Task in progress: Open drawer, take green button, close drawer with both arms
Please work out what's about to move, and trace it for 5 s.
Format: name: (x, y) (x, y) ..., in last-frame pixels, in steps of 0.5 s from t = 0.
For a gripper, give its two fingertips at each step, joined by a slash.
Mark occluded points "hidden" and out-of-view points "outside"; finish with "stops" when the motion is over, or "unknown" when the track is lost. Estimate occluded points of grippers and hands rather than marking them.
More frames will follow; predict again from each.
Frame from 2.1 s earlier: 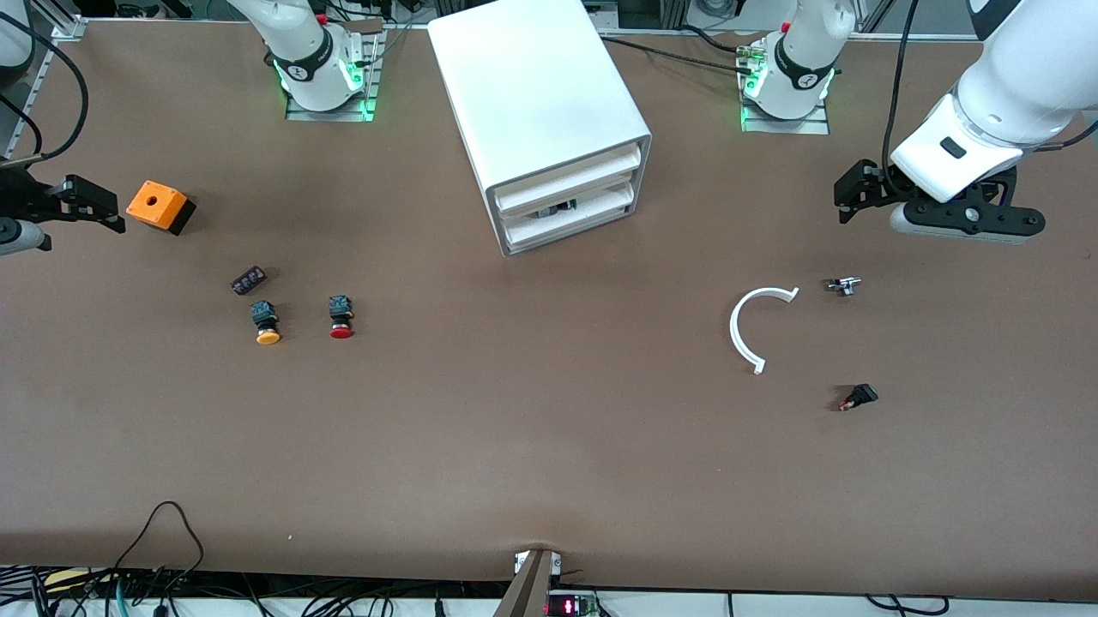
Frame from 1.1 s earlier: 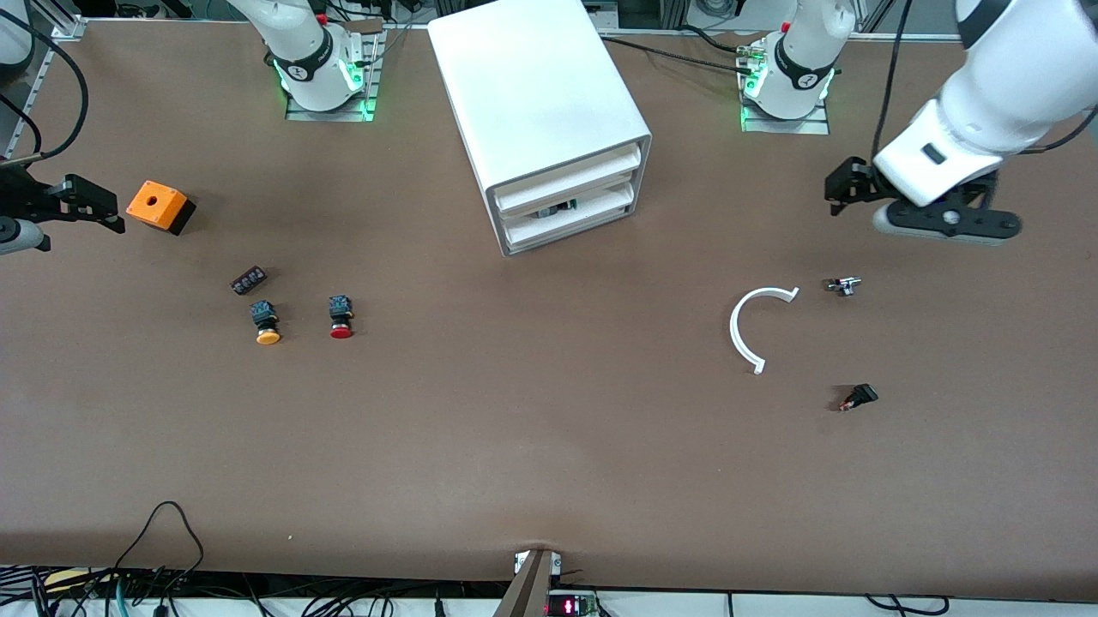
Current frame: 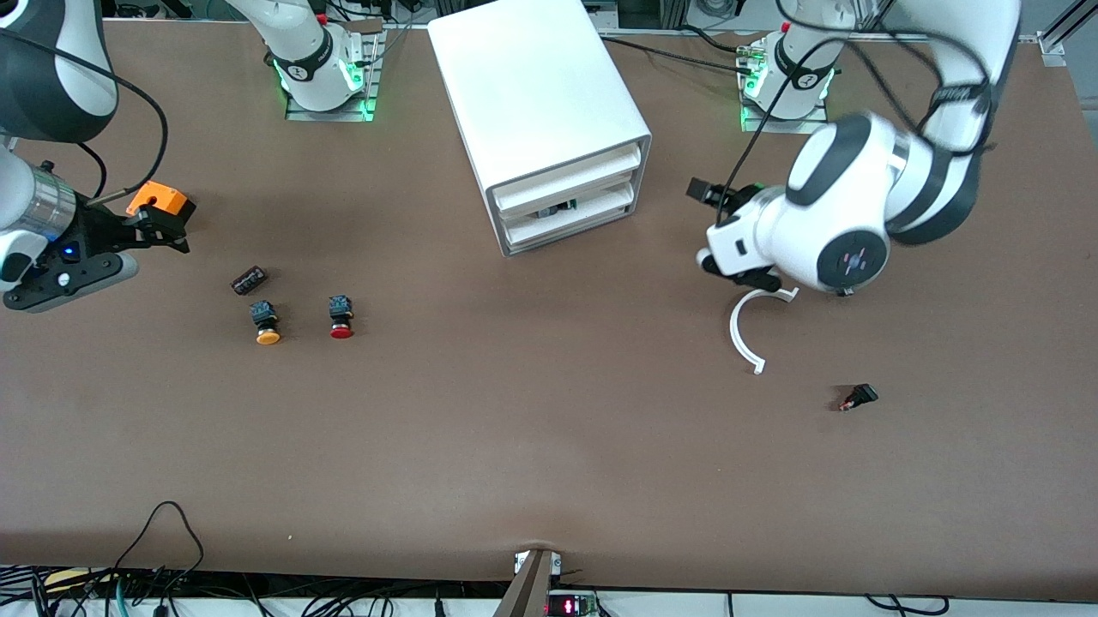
white drawer: (552, 171) (552, 171) (552, 171) (552, 171) (552, 171) (553, 172) (553, 173) (554, 175) (561, 192) (569, 210) (576, 227)
green push button: (554, 207) (554, 207) (554, 207) (554, 207) (554, 207) (554, 208) (555, 208) (556, 209) (564, 226) (573, 244) (581, 261)
robot's left gripper: (696, 186)/(744, 204) (661, 240)/(689, 264) (627, 220)/(638, 244) (618, 215)/(624, 240) (602, 204)/(606, 226) (599, 198)/(602, 218) (597, 205)/(598, 209) (598, 209)/(599, 213) (608, 229)/(608, 234) (617, 250)/(618, 254) (625, 266)/(626, 271)
robot's right gripper: (123, 271)/(183, 249) (149, 285)/(204, 260) (174, 301)/(225, 276) (210, 311)/(260, 282) (241, 318)/(290, 286) (242, 327)/(287, 288) (251, 339)/(295, 297) (299, 337)/(339, 291) (309, 352)/(342, 300) (329, 361)/(354, 307) (394, 351)/(408, 296)

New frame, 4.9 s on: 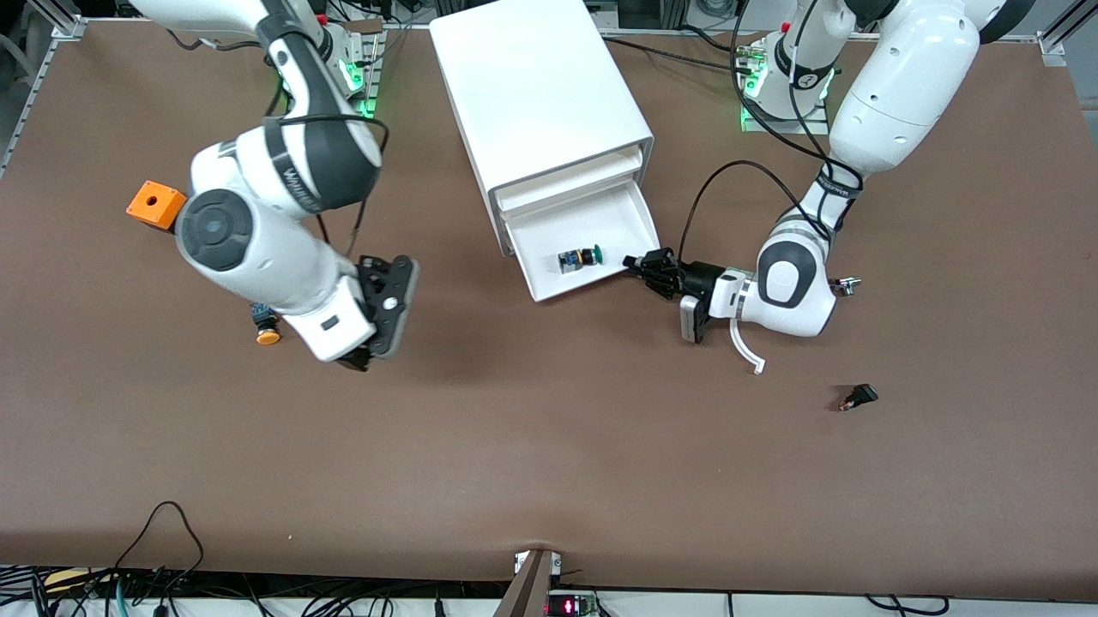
robot's left gripper: (623, 262)/(624, 266) (627, 273)/(628, 278) (628, 277)/(630, 285) (642, 283)/(650, 306) (666, 298)/(684, 321) (729, 294)/(763, 318) (796, 274)/(851, 292) (862, 256)/(931, 271) (900, 264)/(974, 267) (892, 246)/(962, 243) (897, 243)/(967, 240)
robot's right gripper: (378, 355)/(395, 299) (442, 335)/(450, 280) (476, 327)/(478, 274) (532, 304)/(527, 254) (559, 285)/(551, 238) (559, 292)/(555, 245) (574, 288)/(568, 243) (574, 296)/(568, 252) (575, 295)/(569, 253) (573, 295)/(566, 261) (577, 287)/(572, 264)

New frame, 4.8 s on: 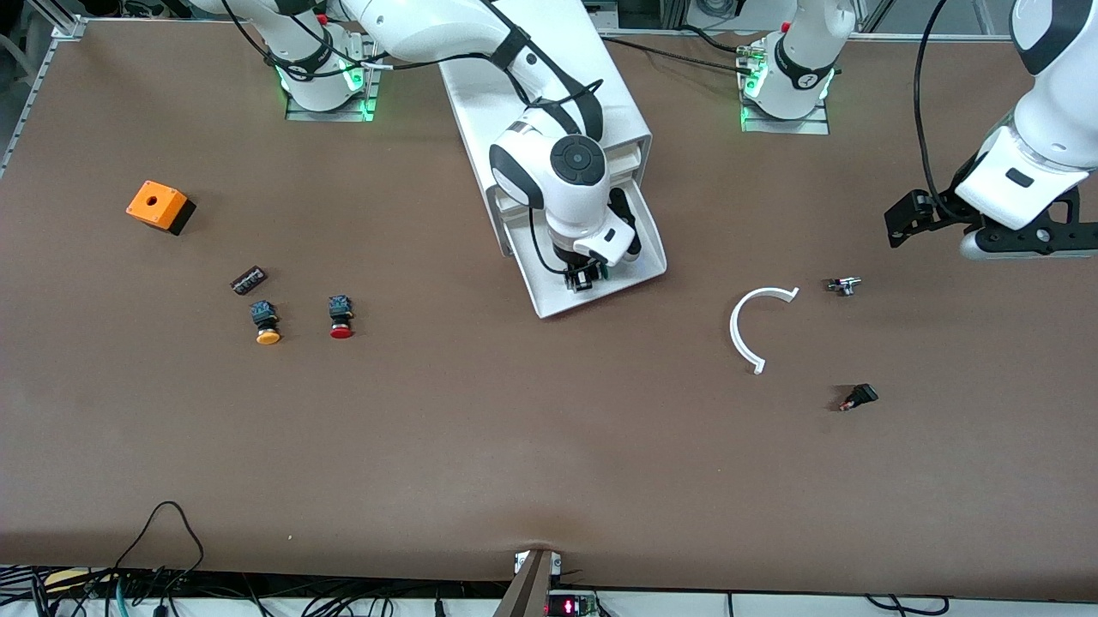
green push button: (585, 274) (585, 274) (583, 276) (548, 303) (513, 329) (470, 361) (411, 386) (356, 392) (332, 391) stops
robot's left gripper: (892, 242)/(962, 240) (903, 242)/(972, 240) (903, 242)/(971, 239) (891, 232)/(960, 230) (889, 222)/(957, 220) (850, 203)/(913, 205) (780, 238)/(837, 234) (660, 288)/(709, 274) (611, 306)/(655, 293) (595, 310)/(639, 297) (590, 308)/(632, 292)
robot's right gripper: (576, 288)/(570, 265) (577, 286)/(572, 269) (576, 288)/(572, 274) (572, 296)/(568, 281) (524, 325)/(522, 309) (448, 365)/(456, 349) (392, 376)/(407, 365) (352, 378)/(368, 370) (317, 378)/(332, 370) (306, 381)/(321, 372) (312, 383)/(334, 370)

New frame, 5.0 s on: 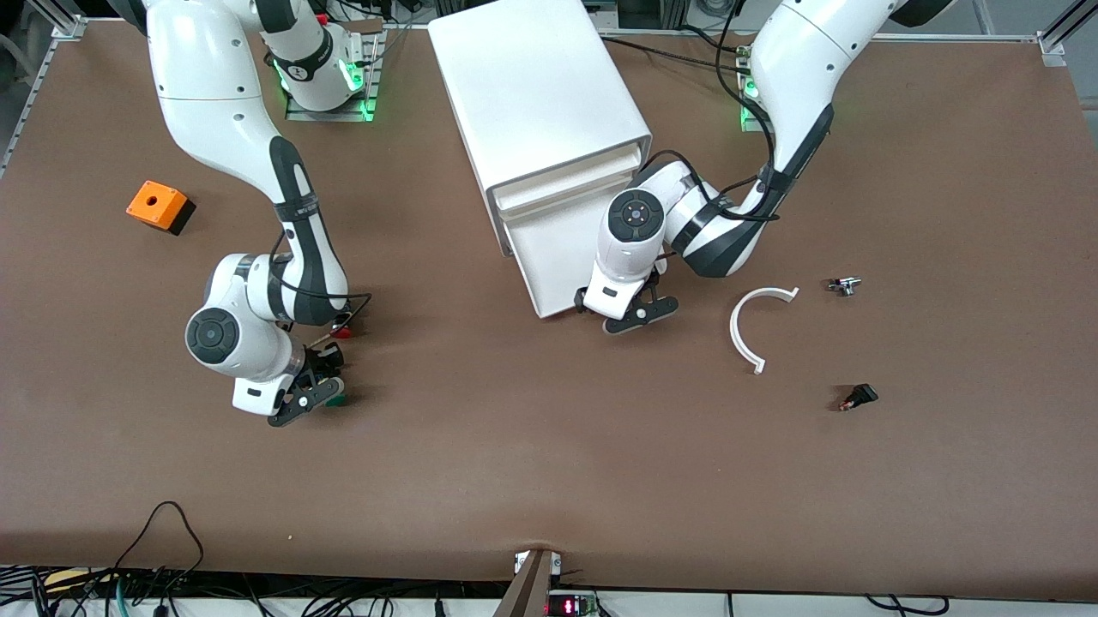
white drawer: (582, 242) (574, 222) (565, 203) (558, 184) (552, 170) stops
robot's left gripper: (590, 308)/(633, 292) (577, 296)/(618, 280) (556, 275)/(597, 260) (549, 256)/(589, 241) (544, 242)/(585, 228) (542, 235)/(583, 221) (541, 231)/(582, 217) (567, 243)/(611, 231) (652, 255)/(704, 249) (766, 276)/(826, 277) (846, 269)/(914, 281)
robot's right gripper: (312, 382)/(333, 370) (294, 391)/(337, 366) (280, 358)/(326, 333) (208, 310)/(261, 281) (162, 296)/(219, 266) (127, 270)/(187, 241) (74, 251)/(139, 225) (60, 241)/(128, 227) (38, 235)/(108, 218) (37, 226)/(109, 209) (43, 213)/(114, 196)

